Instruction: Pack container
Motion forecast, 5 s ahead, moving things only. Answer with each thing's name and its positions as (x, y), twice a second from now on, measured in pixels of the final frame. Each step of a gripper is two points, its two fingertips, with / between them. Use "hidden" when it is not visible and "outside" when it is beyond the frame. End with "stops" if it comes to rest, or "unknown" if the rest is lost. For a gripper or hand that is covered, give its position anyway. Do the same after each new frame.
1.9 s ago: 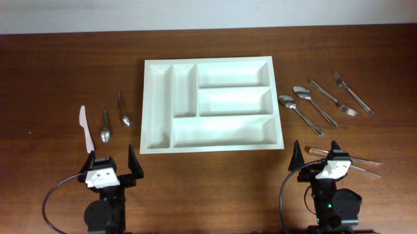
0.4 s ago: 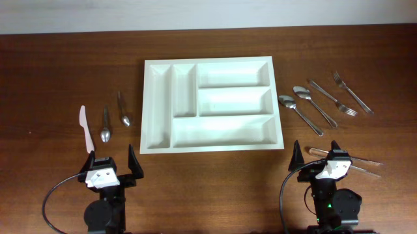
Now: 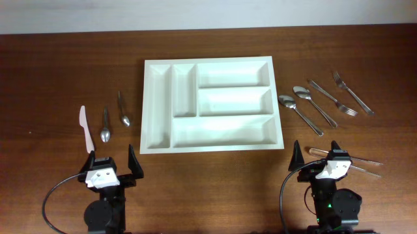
small metal teaspoon: (123, 110) (123, 110) (123, 110) (123, 110) (123, 110) (123, 110) (123, 110) (122, 107) (121, 99) (119, 92) (134, 88)
robot's left gripper: (94, 152)/(129, 146) (94, 152)/(129, 146) (92, 148)/(128, 142) (50, 128)/(98, 121) (76, 109)/(116, 110) (106, 110)/(127, 108) (110, 104)/(126, 100) (119, 110)/(129, 107) (123, 109)/(129, 108) (125, 103)/(125, 103) (143, 69)/(143, 69)

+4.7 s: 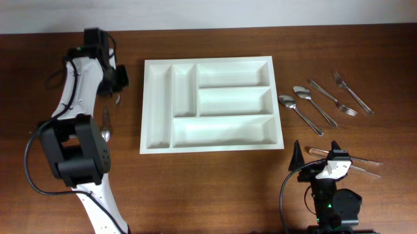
small metal teaspoon: (118, 88) (145, 88) (173, 87) (183, 99) stops
small metal teaspoon: (106, 127) (106, 127) (106, 127) (106, 127) (106, 127) (106, 127) (106, 127) (106, 127) (105, 125) (108, 116) (121, 101)
robot's left gripper: (121, 87)/(121, 87) (173, 71)/(173, 71) (188, 77)/(188, 77) (184, 92)/(193, 91) (150, 83)/(167, 81) (95, 88)/(113, 86) (93, 112)/(110, 110) (103, 128)/(118, 126) (105, 126)/(117, 125) (109, 125)/(109, 125) (131, 90)/(131, 90)

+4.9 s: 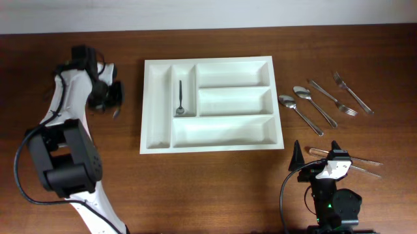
small metal teaspoon: (115, 102) (142, 99) (169, 97) (185, 96) stops
pale pink plastic knife: (86, 129) (86, 129) (86, 129) (86, 129) (86, 129) (86, 129) (86, 129) (86, 129) (87, 130) (79, 93) (132, 82)
robot's left gripper: (123, 100)/(123, 100) (177, 79)/(177, 79) (183, 91)/(192, 90) (139, 85)/(153, 85) (73, 94)/(89, 89) (71, 121)/(86, 115) (82, 141)/(95, 135) (83, 142)/(98, 136) (89, 140)/(92, 139) (80, 107)/(84, 106) (143, 89)/(147, 88)

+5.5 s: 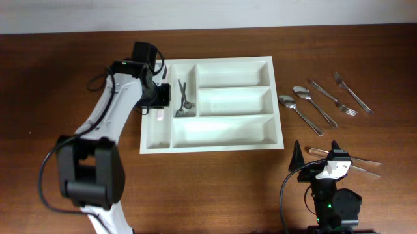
pale pink plastic knife: (162, 93) (163, 100) stops
robot's left gripper: (161, 104)/(164, 104) (151, 108)/(173, 107) (128, 65)/(160, 62) (38, 56)/(90, 46) (34, 75)/(87, 65) (38, 94)/(90, 86) stops
robot's right gripper: (297, 142)/(331, 142) (297, 142)/(331, 142) (297, 142)/(331, 142) (297, 142)/(331, 142) (297, 142)/(331, 142) (297, 142)/(331, 142) (308, 133)/(346, 132) (379, 109)/outside (335, 87)/(381, 79) (311, 90)/(345, 77) (302, 97)/(320, 91)

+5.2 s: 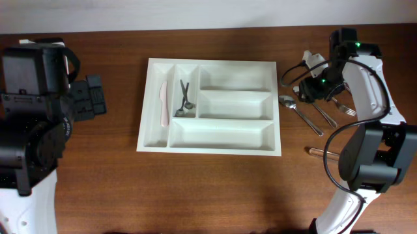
large metal spoon: (299, 114) (299, 114) (302, 112) (302, 112) (302, 112) (301, 111) (301, 95) (301, 80) (281, 85) (256, 96) (237, 105)
robot's right gripper: (299, 100)/(313, 95) (293, 118)/(302, 114) (290, 122)/(301, 118) (292, 102)/(303, 97) (296, 97)/(306, 91) (292, 109)/(301, 104) (296, 110)/(296, 110) (301, 78)/(301, 78) (243, 92)/(243, 92) (238, 99)/(238, 99) (236, 111)/(237, 94)

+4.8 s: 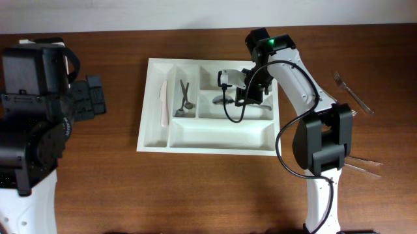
large metal spoon: (240, 103) (233, 109) (230, 111) stops
large metal spoon: hidden (314, 105) (314, 105) (314, 105) (311, 107) (300, 98) (287, 86) (261, 85) (242, 103) (237, 115) (237, 115)
robot's right gripper: (237, 105)/(237, 100) (248, 91)/(256, 75) (312, 86)/(328, 77) (305, 108)/(320, 100) (308, 106)/(313, 104) (307, 106)/(307, 106) (302, 74)/(302, 74) (255, 86)/(255, 86) (241, 105)/(241, 102) (247, 78)/(253, 68) (315, 71)/(329, 64)

